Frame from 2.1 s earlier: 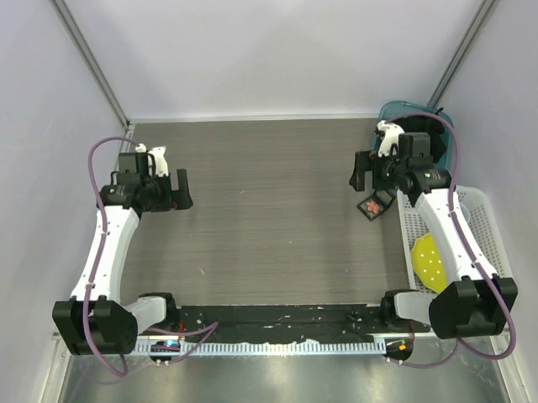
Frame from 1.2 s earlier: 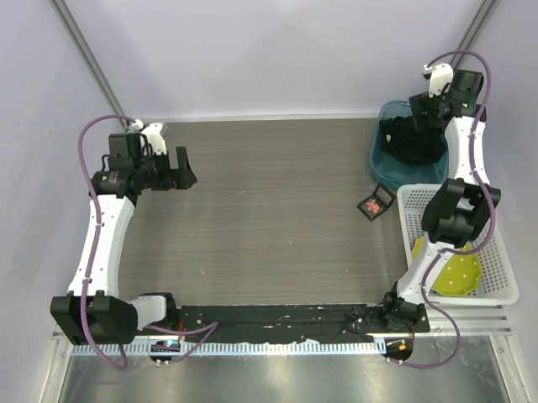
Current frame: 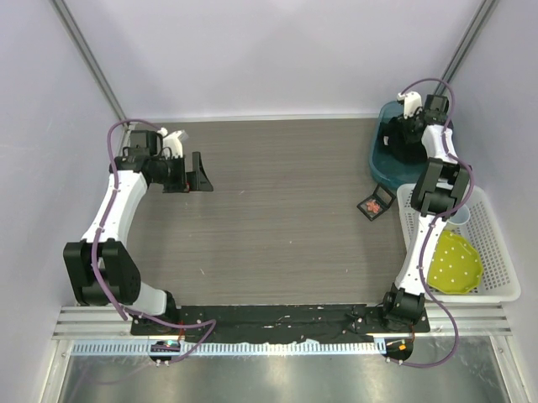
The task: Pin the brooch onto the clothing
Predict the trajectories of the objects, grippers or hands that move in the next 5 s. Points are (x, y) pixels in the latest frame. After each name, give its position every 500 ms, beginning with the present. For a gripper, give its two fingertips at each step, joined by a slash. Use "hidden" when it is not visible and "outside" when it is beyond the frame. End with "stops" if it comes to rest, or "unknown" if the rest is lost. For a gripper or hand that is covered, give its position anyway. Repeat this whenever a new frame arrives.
black T-shirt: (410, 140) (409, 116) (408, 54) (261, 124) (236, 217) (235, 220) (235, 220) (235, 212) stops
robot's left gripper: (190, 189)/(212, 187) (183, 178)/(207, 177) (174, 173)/(197, 167) (164, 174)/(185, 166) (168, 199)/(190, 208) (222, 233)/(231, 256) (236, 251)/(238, 259) (198, 206)/(198, 206) (183, 214)/(183, 214) (182, 215)/(182, 215) (178, 216)/(178, 216)
robot's right gripper: (403, 137)/(408, 135) (415, 115)/(415, 115) (423, 32)/(424, 32) (291, 74)/(291, 74) (279, 192)/(290, 176) (287, 210)/(300, 197) (293, 213)/(306, 202) (287, 209)/(299, 198) (253, 226)/(264, 208) (270, 231)/(270, 231) (314, 222)/(321, 214)

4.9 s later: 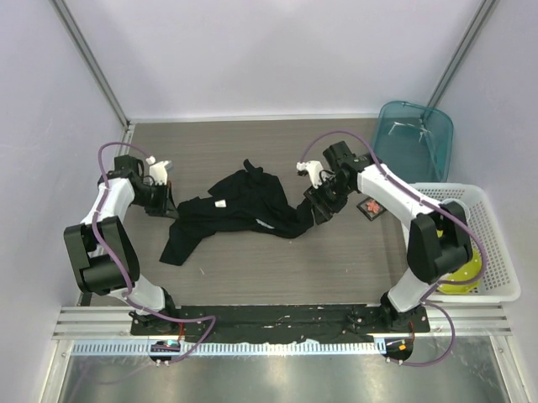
black T-shirt: (237, 212) (235, 212) (235, 212) (240, 212) (244, 212) (242, 217) (242, 220) (242, 221) (242, 221) (243, 224) (245, 213)
robot's left gripper: (178, 216)/(178, 216) (178, 216)/(178, 216) (179, 217)/(179, 217) (177, 206)/(177, 206) (179, 211)/(179, 211) (186, 232)/(186, 232) (195, 259)/(198, 265) (194, 260)/(198, 275) (204, 263)/(205, 272) (189, 234)/(189, 234) (188, 248)/(188, 248)
robot's right gripper: (317, 222)/(324, 215) (272, 194)/(279, 186) (267, 205)/(270, 202) (275, 181)/(275, 181) (296, 231)/(296, 231) (299, 213)/(299, 213) (304, 202)/(304, 202) (305, 205)/(305, 205) (305, 206)/(305, 206) (291, 211)/(291, 211) (312, 221)/(312, 221)

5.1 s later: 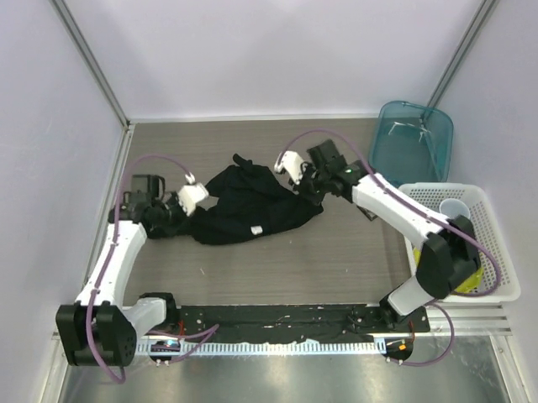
black T-shirt: (245, 206) (245, 221) (251, 218) (254, 218) (255, 219) (256, 213) (253, 209) (248, 221) (251, 221) (252, 221) (251, 214)
robot's left gripper: (189, 223)/(189, 224) (185, 262)/(185, 262) (181, 244)/(181, 244) (181, 244)/(181, 244) (182, 244)/(182, 244) (182, 232)/(182, 232) (185, 253)/(185, 253) (180, 254)/(180, 254) (180, 253)/(180, 253) (180, 253)/(180, 253) (180, 243)/(180, 244)
robot's right gripper: (304, 195)/(304, 195) (316, 236)/(316, 236) (310, 232)/(312, 217) (311, 233)/(313, 222) (309, 237)/(311, 231) (309, 219)/(309, 219) (314, 241)/(314, 241) (315, 232)/(315, 232) (317, 244)/(318, 230) (317, 247)/(319, 236) (315, 230)/(315, 230)

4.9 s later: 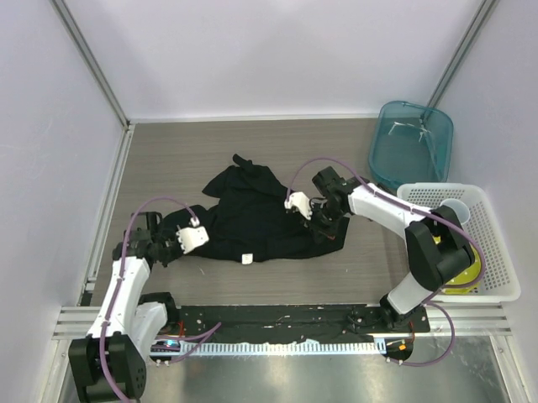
black T-shirt: (252, 221) (240, 158) (240, 188) (235, 149) (231, 118) (231, 168) (232, 189) (235, 191) (237, 190) (248, 215) (245, 228)
robot's left gripper: (180, 249)/(181, 249) (174, 148)/(174, 148) (168, 177)/(169, 177) (135, 128)/(135, 128) (73, 89)/(73, 89) (61, 109)/(62, 109) (67, 131)/(67, 131) (71, 159)/(72, 159) (72, 118)/(72, 118) (153, 122)/(153, 122) (151, 146)/(173, 148)
robot's right gripper: (317, 240)/(317, 240) (301, 117)/(301, 117) (326, 127)/(326, 127) (337, 68)/(337, 68) (383, 6)/(383, 6) (380, 47)/(380, 47) (380, 71)/(380, 71) (393, 94)/(393, 94) (379, 64)/(379, 64) (313, 109)/(321, 102) (320, 139)/(337, 127)

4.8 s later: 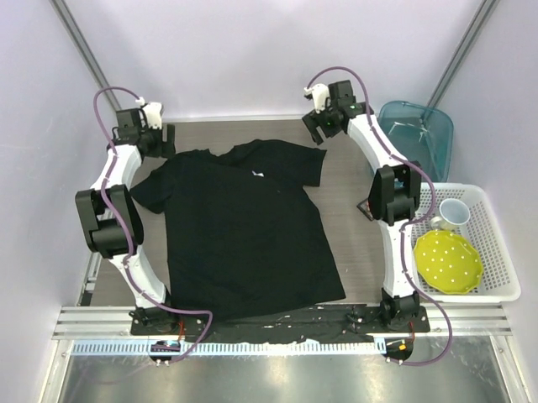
black T-shirt: (245, 228) (245, 228) (245, 228) (245, 228) (260, 216) (266, 212) (266, 212) (265, 211) (264, 212) stops
robot's left gripper: (152, 148)/(174, 150) (160, 161)/(179, 162) (167, 169)/(186, 169) (164, 170)/(182, 169) (158, 171)/(174, 168) (161, 175)/(175, 172) (161, 173)/(174, 171) (162, 169)/(162, 169) (157, 168)/(161, 167) (147, 153)/(173, 155) (145, 147)/(174, 151)
robot's right gripper: (315, 139)/(333, 126) (314, 144)/(328, 135) (301, 154)/(314, 146) (305, 152)/(308, 150) (329, 146)/(329, 146) (329, 146)/(344, 139) (300, 151)/(315, 142) (261, 232)/(269, 221) (258, 259)/(266, 250) (289, 150)/(302, 143) (352, 181)/(369, 171)

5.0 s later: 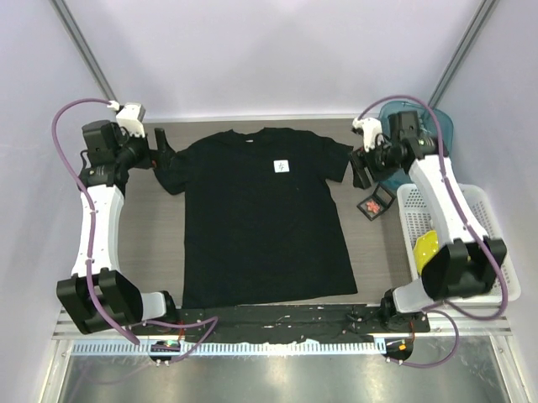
red and gold leaf brooch: (372, 207) hidden hidden hidden hidden hidden hidden hidden hidden (294, 183) (284, 193)
robot's left gripper: (146, 148)/(175, 151) (160, 152)/(184, 151) (163, 151)/(187, 148) (163, 150)/(187, 147) (163, 150)/(187, 147) (163, 150)/(187, 147) (163, 150)/(187, 147) (162, 149)/(186, 146) (146, 143)/(176, 146) (216, 194)/(233, 207) (252, 191)/(267, 204)
robot's right gripper: (355, 185)/(371, 175) (366, 212)/(376, 204) (367, 206)/(375, 201) (366, 210)/(373, 204) (367, 210)/(374, 206) (368, 211)/(373, 207) (372, 209)/(374, 208) (376, 200)/(376, 200) (355, 174)/(355, 174) (305, 181)/(305, 181) (291, 193)/(291, 193)

